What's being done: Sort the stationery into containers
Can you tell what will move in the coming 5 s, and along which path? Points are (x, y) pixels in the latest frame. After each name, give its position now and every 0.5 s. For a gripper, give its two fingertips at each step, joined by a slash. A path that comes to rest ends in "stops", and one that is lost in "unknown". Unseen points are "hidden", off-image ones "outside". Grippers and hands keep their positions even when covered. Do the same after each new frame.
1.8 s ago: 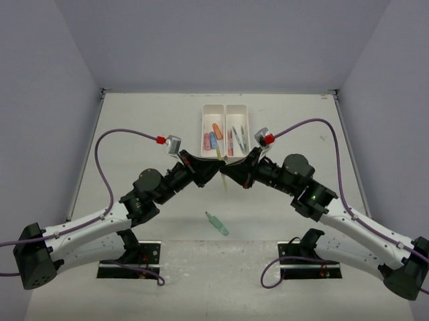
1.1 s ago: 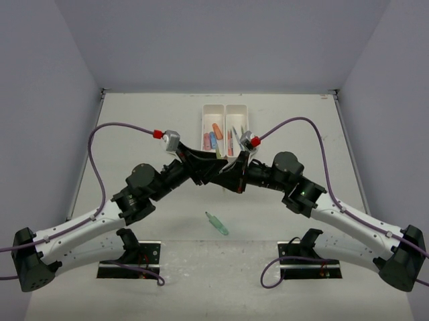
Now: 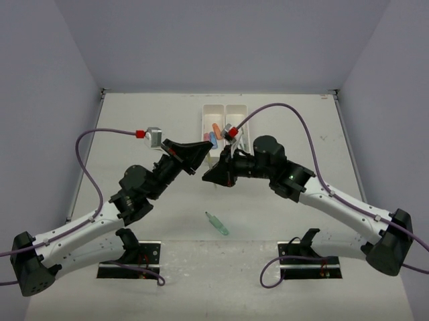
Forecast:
thin yellow pen: (211, 168) (220, 155) (230, 141) (237, 133) (238, 136) stops
green highlighter: (217, 224) (217, 224) (217, 224) (217, 224) (217, 224) (217, 224) (217, 224) (221, 208) (227, 189) (231, 186) (230, 183)
robot's left gripper: (213, 146)/(213, 146) (203, 136)/(203, 136) (166, 121)/(191, 113) (163, 158)/(187, 154) (154, 164)/(179, 160) (141, 169)/(167, 163) (143, 171)/(169, 165) (151, 176)/(176, 170) (207, 166)/(221, 170) (232, 165)/(235, 166) (237, 168)/(237, 168)
robot's right gripper: (204, 175)/(204, 174) (198, 169)/(199, 168) (214, 149)/(215, 149) (236, 132)/(237, 132) (235, 131)/(246, 131) (214, 218)/(233, 203) (217, 232)/(227, 223) (223, 223)/(227, 220) (228, 193)/(232, 190) (229, 190)/(233, 188) (232, 187)/(236, 185)

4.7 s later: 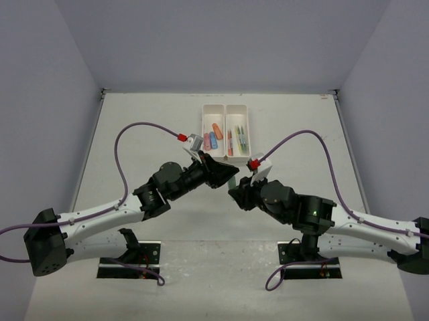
green highlighter: (232, 185) (228, 182) (223, 179) (227, 171) (230, 171) (233, 176) (232, 179) (230, 183) (232, 190) (236, 197) (235, 197)
robot's left gripper: (235, 167)/(238, 168) (235, 166)/(235, 167) (225, 162)/(226, 162) (226, 152)/(226, 152) (234, 159)/(234, 159) (237, 165)/(237, 166) (235, 165)/(237, 168) (227, 147)/(241, 160) (223, 143)/(237, 152) (233, 167)/(241, 174) (239, 177)/(239, 178)
robot's right gripper: (230, 190)/(235, 187) (231, 188)/(235, 185) (217, 193)/(227, 188) (228, 195)/(237, 189) (226, 189)/(230, 185) (229, 176)/(231, 174) (228, 181)/(229, 180) (228, 185)/(229, 183) (231, 200)/(231, 198) (239, 207)/(238, 204) (238, 205)/(238, 202)

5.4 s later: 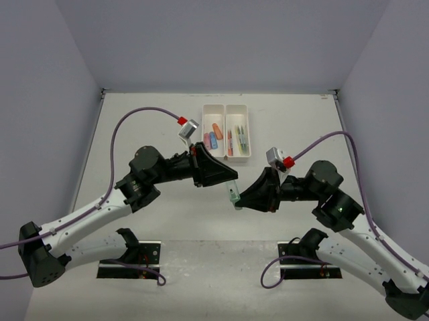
green highlighter: (234, 195) (228, 190) (228, 185) (218, 176) (213, 173) (214, 169) (212, 160) (212, 165) (212, 172) stops
robot's left gripper: (237, 174)/(238, 175) (229, 168)/(229, 170) (232, 170)/(232, 171) (227, 159)/(227, 160) (220, 159)/(221, 160) (220, 143)/(222, 144) (219, 140)/(221, 140) (217, 141)/(218, 142) (219, 147)/(219, 147) (217, 145)/(217, 145) (214, 144)/(215, 145)
robot's right gripper: (235, 201)/(235, 198) (230, 192)/(230, 190) (228, 184)/(228, 182) (216, 169)/(216, 168) (213, 170)/(214, 169) (218, 169)/(227, 157) (229, 169)/(243, 158) (221, 188)/(223, 173) (214, 181)/(214, 174) (212, 183)/(212, 176) (210, 181)/(209, 180)

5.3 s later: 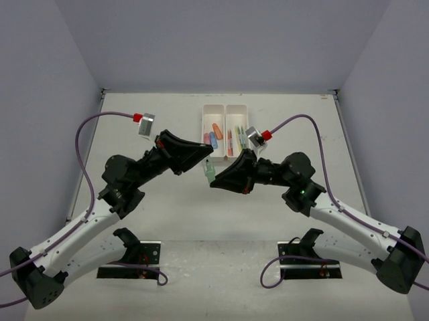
green highlighter: (209, 171) (208, 168) (198, 160) (192, 154) (206, 150) (210, 129) hidden (214, 136) stops
robot's left gripper: (211, 146)/(211, 147) (210, 147)/(210, 148) (203, 144)/(203, 146) (196, 138)/(197, 139) (208, 134)/(210, 134) (211, 115)/(214, 115) (210, 123)/(212, 123) (204, 125)/(217, 124) (151, 129)/(176, 123) (107, 159)/(134, 151) (108, 167)/(135, 158)
robot's right gripper: (211, 181)/(211, 181) (209, 177)/(209, 176) (200, 165)/(200, 164) (193, 160)/(193, 159) (206, 160)/(219, 150) (256, 158)/(278, 157) (261, 165)/(285, 164) (254, 169)/(278, 166) (275, 157)/(302, 158) (301, 159)/(330, 163) (301, 170)/(327, 176)

